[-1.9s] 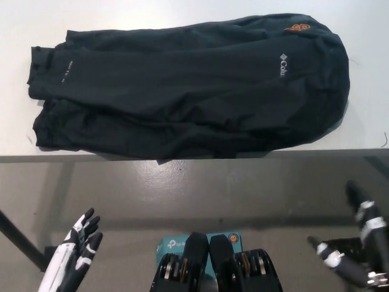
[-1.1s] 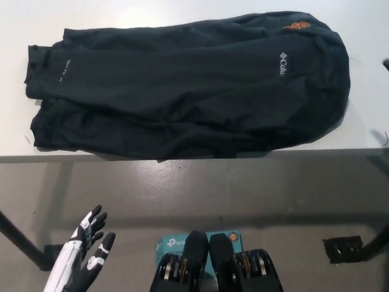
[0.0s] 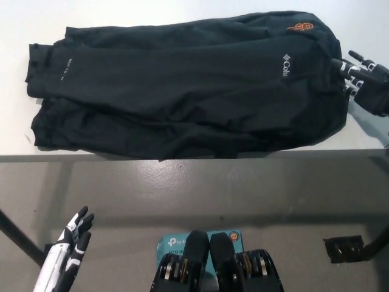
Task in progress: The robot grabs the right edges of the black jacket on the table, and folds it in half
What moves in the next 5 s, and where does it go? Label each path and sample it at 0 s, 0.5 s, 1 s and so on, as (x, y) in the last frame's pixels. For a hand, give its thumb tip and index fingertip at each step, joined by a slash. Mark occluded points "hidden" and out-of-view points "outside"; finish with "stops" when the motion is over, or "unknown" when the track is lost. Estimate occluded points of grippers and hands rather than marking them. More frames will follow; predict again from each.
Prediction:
black jacket: (196, 86) (196, 86) (196, 86) (196, 86) (196, 86) (196, 86) (196, 86) (195, 86) (194, 86) (190, 87) (181, 89)
left robot hand: (88, 233)/(86, 207) (88, 230)/(85, 204) (82, 226)/(84, 199) (77, 225)/(83, 198) (74, 224)/(81, 198) (73, 223)/(80, 197) (76, 223)/(79, 196) (81, 220)/(80, 194) (82, 219)/(79, 193) (81, 215)/(78, 189) (79, 214)/(77, 187)
right robot hand: (332, 61)/(337, 85) (338, 64)/(341, 86) (352, 47)/(354, 67) (349, 55)/(352, 76) (344, 68)/(350, 87) (344, 69)/(349, 87) (338, 76)/(341, 93) (330, 77)/(332, 94) (329, 66)/(327, 83) (314, 70)/(310, 86) (286, 90)/(292, 92)

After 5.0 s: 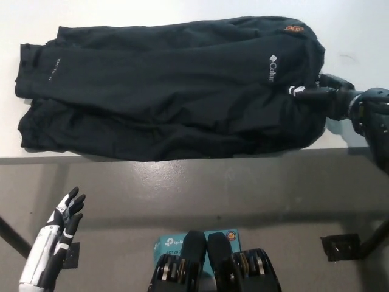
black jacket: (181, 89) (182, 85) (206, 83) (222, 81) (204, 80) (168, 85) (154, 90) stops
left robot hand: (80, 214)/(77, 188) (74, 209)/(77, 181) (73, 207)/(78, 179) (73, 206)/(80, 178) (74, 207)/(82, 178) (74, 204)/(83, 176) (76, 202)/(84, 173) (85, 200)/(89, 171) (90, 196)/(94, 169) (90, 195)/(96, 170) (91, 193)/(100, 169)
right robot hand: (286, 90)/(292, 92) (289, 83)/(293, 86) (334, 54)/(336, 59) (363, 22)/(364, 28) outside (95, 12)/(80, 21) (119, 56)/(105, 40) (124, 92)/(118, 45) (91, 41)/(106, 1) outside (327, 114)/(342, 61)

